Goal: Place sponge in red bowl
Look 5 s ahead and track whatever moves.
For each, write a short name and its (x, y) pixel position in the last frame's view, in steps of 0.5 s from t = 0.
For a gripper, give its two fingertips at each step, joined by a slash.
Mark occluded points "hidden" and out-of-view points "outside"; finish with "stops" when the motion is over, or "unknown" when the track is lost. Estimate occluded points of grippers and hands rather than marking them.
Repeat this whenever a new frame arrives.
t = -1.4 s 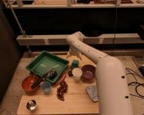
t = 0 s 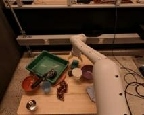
green sponge: (75, 64) (75, 64) (75, 64) (76, 65) (77, 65) (77, 64) (74, 58) (68, 51) (62, 53) (61, 54) (51, 59)
robot's right gripper: (81, 61)/(68, 59) (81, 63)/(69, 61) (82, 64)/(70, 62) (79, 65)/(72, 64) (76, 64)/(75, 64) (75, 64)/(75, 64) (72, 57)/(71, 57) (66, 50)/(65, 50) (59, 53)/(58, 53) (58, 53)/(58, 54) (57, 54)/(56, 54)

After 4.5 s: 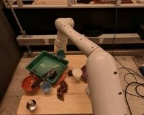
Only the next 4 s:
green sponge: (61, 54) (51, 59) (41, 64) (32, 70) (25, 75) (18, 81) (19, 82) (23, 82) (27, 83)
robot's right gripper: (58, 53)/(58, 54) (57, 54)/(56, 54) (47, 59)/(47, 59) (28, 71)/(27, 71) (12, 86)/(11, 87) (13, 85)/(13, 86) (21, 78)/(18, 82) (25, 75)/(18, 83) (25, 75)/(18, 83)

